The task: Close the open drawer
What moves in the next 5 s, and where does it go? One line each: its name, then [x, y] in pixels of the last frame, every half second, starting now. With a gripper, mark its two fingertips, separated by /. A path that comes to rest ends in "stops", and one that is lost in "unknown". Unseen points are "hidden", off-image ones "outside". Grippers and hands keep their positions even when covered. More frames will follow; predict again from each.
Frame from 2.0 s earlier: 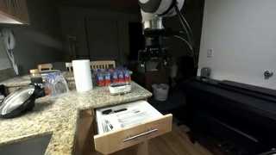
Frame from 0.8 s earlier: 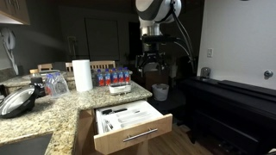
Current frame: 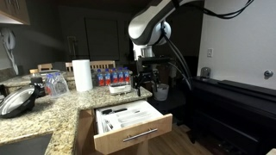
wooden cutlery drawer: [131, 124] [131, 124] [131, 124] [131, 124] [131, 124] [131, 124] [131, 124] [131, 124] [129, 123] [128, 121] [127, 120]
gripper: [155, 92]/[140, 96] [155, 96]/[140, 100] [155, 114]/[139, 118] [154, 126]/[139, 132] [152, 129]/[137, 134] [149, 131]/[134, 136] [147, 130]/[132, 134] [148, 127]/[134, 133] [144, 125]/[130, 131] [145, 122]/[131, 126] [143, 120]/[130, 124]

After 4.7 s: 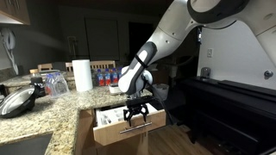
wooden cutlery drawer: [128, 121] [126, 119] [125, 117] [124, 116] [123, 115] stops
gripper: [145, 121]/[131, 126] [142, 119]/[129, 122] [139, 116]/[126, 120] [137, 114]/[125, 117] [135, 112]/[124, 116] [134, 110]/[123, 114] [134, 109]/[123, 113] [132, 108]/[120, 112] [127, 105]/[115, 109] [129, 114]/[115, 116] [135, 121]/[122, 119]

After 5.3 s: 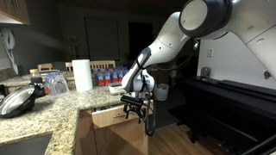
gripper: [139, 123]/[127, 119] [140, 124]/[129, 119] [140, 130]/[130, 125] [137, 132]/[128, 125] [135, 130]/[127, 123] [132, 128]/[124, 121] [130, 121]/[122, 115] [127, 122]/[120, 116] [129, 131]/[119, 126] [139, 133]/[126, 132] [153, 129]/[139, 133]

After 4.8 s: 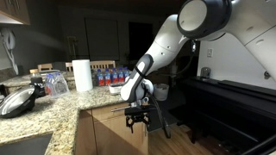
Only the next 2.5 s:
gripper: [147, 130]/[133, 132] [163, 129]/[150, 135] [169, 129]/[156, 136] [165, 125]/[152, 131] stops

